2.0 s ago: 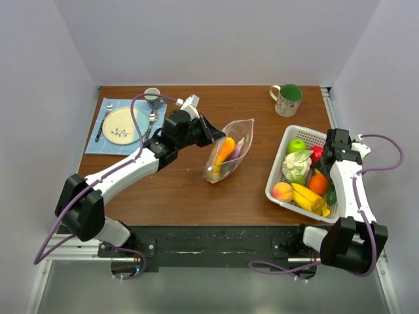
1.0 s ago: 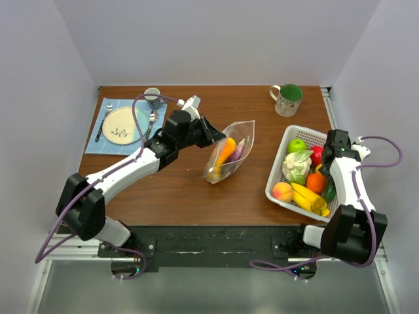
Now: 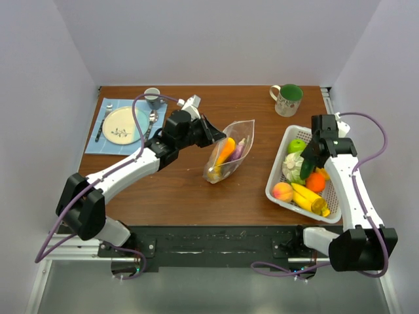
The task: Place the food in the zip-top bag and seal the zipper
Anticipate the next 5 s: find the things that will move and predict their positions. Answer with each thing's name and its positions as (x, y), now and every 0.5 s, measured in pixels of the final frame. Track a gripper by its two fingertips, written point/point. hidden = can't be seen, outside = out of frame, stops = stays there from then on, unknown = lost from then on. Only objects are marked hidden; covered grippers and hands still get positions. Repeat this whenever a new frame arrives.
green cucumber: (309, 162) (297, 140) (262, 125) (235, 136) (233, 154) stops
peach: (282, 192) (282, 192) (282, 192) (282, 192) (282, 192) (282, 192) (279, 187) (270, 168) (258, 150) (232, 143) (227, 144)
robot's left gripper: (225, 135)/(225, 135) (229, 139)/(229, 139) (231, 135)/(231, 135) (228, 133)/(228, 133) (225, 130)/(225, 130) (219, 129)/(219, 129) stops
robot's right gripper: (308, 158)/(313, 161) (294, 141)/(300, 145) (259, 124)/(264, 128) (235, 135)/(246, 139) (243, 133)/(265, 141) (283, 172)/(304, 184) (276, 187)/(293, 199) (283, 172)/(297, 182) (251, 144)/(268, 150) (222, 138)/(240, 142) (229, 134)/(254, 140)

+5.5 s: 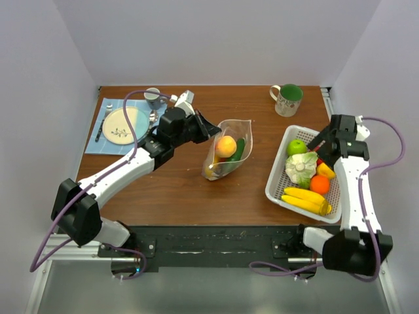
peach: (225, 147) (224, 146) (223, 145) (223, 145) (223, 145) (223, 144) (222, 144) (219, 148) (216, 147) (213, 146) (211, 148)
yellow pear: (325, 171) (326, 172) (326, 172) (327, 169) (315, 149) (267, 131) (234, 130) (236, 143) (232, 137) stops
orange-yellow carrot: (218, 155) (217, 154) (217, 154) (217, 154) (216, 154) (216, 154) (216, 154) (215, 151) (214, 148) (212, 144) (212, 144)
robot's left gripper: (220, 130)/(220, 130) (218, 128)/(218, 128) (217, 128)/(217, 128) (217, 128)/(217, 128) (217, 128)/(217, 128) (217, 127)/(217, 127) (216, 127)/(216, 127) (215, 126)/(215, 126) (213, 123)/(213, 123) (216, 123)/(216, 123) (216, 125)/(216, 125)
robot's right gripper: (314, 150)/(333, 167) (320, 155)/(332, 172) (325, 162)/(334, 179) (323, 165)/(330, 177) (326, 146)/(336, 159) (255, 119)/(269, 127) (223, 126)/(240, 130) (223, 124)/(248, 128) (299, 137)/(321, 150) (308, 164)/(328, 180) (308, 155)/(326, 172)

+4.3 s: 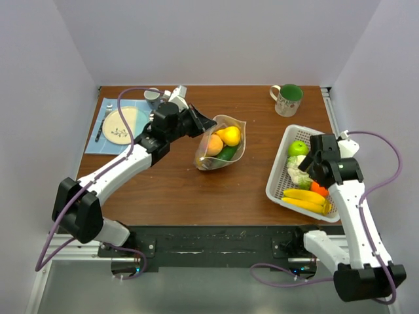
red apple: hidden (317, 155) hidden (317, 156) (319, 156) (316, 155) (316, 155) (317, 153) (296, 140) (266, 128) (248, 137)
robot's right gripper: (309, 169)/(330, 184) (306, 151)/(324, 167) (311, 163)/(328, 181) (327, 160)/(341, 180) (321, 146)/(333, 165) (313, 139)/(327, 156) (314, 144)/(330, 159) (313, 151)/(324, 161) (326, 136)/(340, 150) (257, 120)/(274, 128) (213, 133)/(233, 136)

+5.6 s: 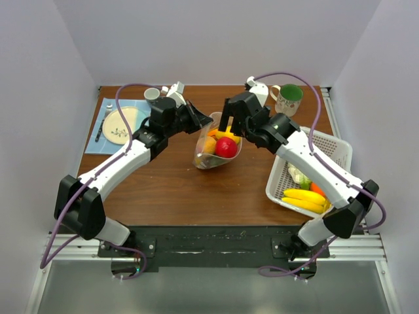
red apple: (226, 147) (226, 148) (228, 142) (229, 143) (226, 142) (231, 140) (231, 140) (232, 140) (233, 141) (232, 141) (230, 141)
robot's left gripper: (212, 120)/(212, 120) (212, 120)/(212, 120) (214, 123)/(214, 123) (214, 124)/(214, 124) (207, 128)/(212, 128) (195, 160)/(200, 163) (201, 175)/(205, 179) (209, 165)/(213, 168) (216, 165)/(220, 169) (215, 163)/(221, 169) (216, 161)/(223, 167)
robot's right gripper: (224, 123)/(248, 127) (233, 131)/(242, 132) (237, 116)/(237, 116) (236, 119)/(236, 119) (235, 116)/(235, 116) (238, 115)/(238, 115) stops

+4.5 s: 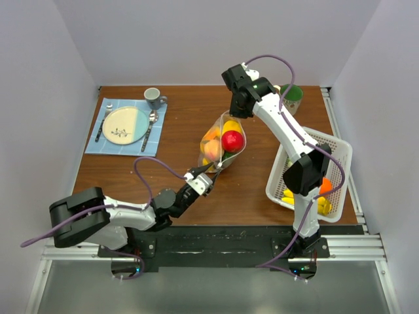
clear zip-top bag: (223, 142) (221, 141) (222, 145) (224, 155) (221, 154) (222, 154) (224, 154) (224, 154) (224, 154) (223, 154) (227, 158)
green cucumber: (228, 152) (227, 152) (227, 155) (229, 160) (227, 159) (228, 159) (230, 159) (230, 159) (230, 160) (230, 160) (234, 161)
peach: (213, 150) (212, 149) (211, 150) (212, 158) (211, 161) (213, 160) (215, 159) (216, 159) (217, 160) (217, 162) (220, 161)
yellow pear: (230, 130) (229, 129) (230, 132) (232, 138) (225, 137) hidden hidden hidden (228, 138) (227, 138) hidden
red apple: (232, 141) (230, 141) (228, 140) (227, 142) (221, 141) (222, 141) (222, 140) (222, 141) (223, 141) (221, 142) (232, 143)
orange-yellow carrot: (210, 138) (209, 138) (211, 142) (213, 152) hidden hidden hidden hidden hidden hidden (222, 151)
robot's left gripper: (214, 163)/(221, 169) (215, 161)/(223, 167) (215, 160)/(215, 160) (208, 164)/(208, 164) (210, 165)/(210, 165) (218, 162)/(218, 162) (224, 162)/(224, 162) (227, 163)/(227, 163) (228, 164)/(228, 164) (228, 165)/(228, 165) (226, 168)/(226, 168)
robot's right gripper: (240, 116)/(240, 116) (239, 115)/(239, 115) (242, 114)/(242, 114) (245, 119)/(246, 119) (233, 123)/(239, 124) (222, 142)/(229, 145) (223, 151)/(230, 154) (222, 159)/(229, 162) (224, 162)/(227, 164) (226, 162)/(227, 163) (232, 153)/(234, 154)

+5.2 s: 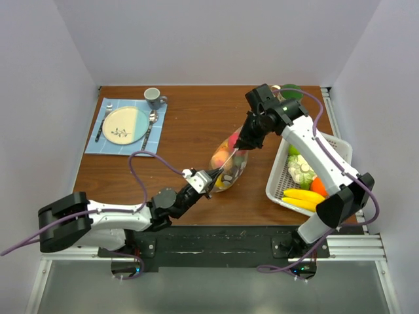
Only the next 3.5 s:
clear zip-top bag: (229, 160) (227, 163) (226, 164) (222, 157) (218, 148) (220, 150) (236, 166) (244, 175)
green cucumber: (236, 162) (234, 164) (232, 165) (228, 159) (224, 151) (226, 157) hidden hidden
peach: (222, 160) (219, 164) (217, 165) (212, 158) (208, 149) (212, 154) (238, 173) (251, 183)
yellow pear: hidden hidden hidden (232, 140) (227, 133) (223, 135) (244, 150) (255, 158)
red apple: (238, 143) (234, 146) (231, 148) (226, 141) (223, 134) (228, 140) (251, 162) (263, 174)
orange-yellow carrot: (222, 151) (221, 153) hidden hidden hidden (207, 142) (230, 156) (242, 163)
robot's left gripper: (224, 168)/(224, 168) (218, 169)/(218, 169) (213, 168)/(213, 168) (208, 166)/(208, 166) (196, 136)/(196, 136) (214, 167)/(215, 167) (210, 156)/(229, 165) (193, 157)/(214, 160)
robot's right gripper: (237, 146)/(238, 147) (239, 135)/(241, 136) (245, 125)/(246, 126) (245, 117)/(247, 118) (236, 101)/(237, 101) (237, 116)/(243, 119) (252, 106)/(274, 115) (272, 131)/(295, 140)

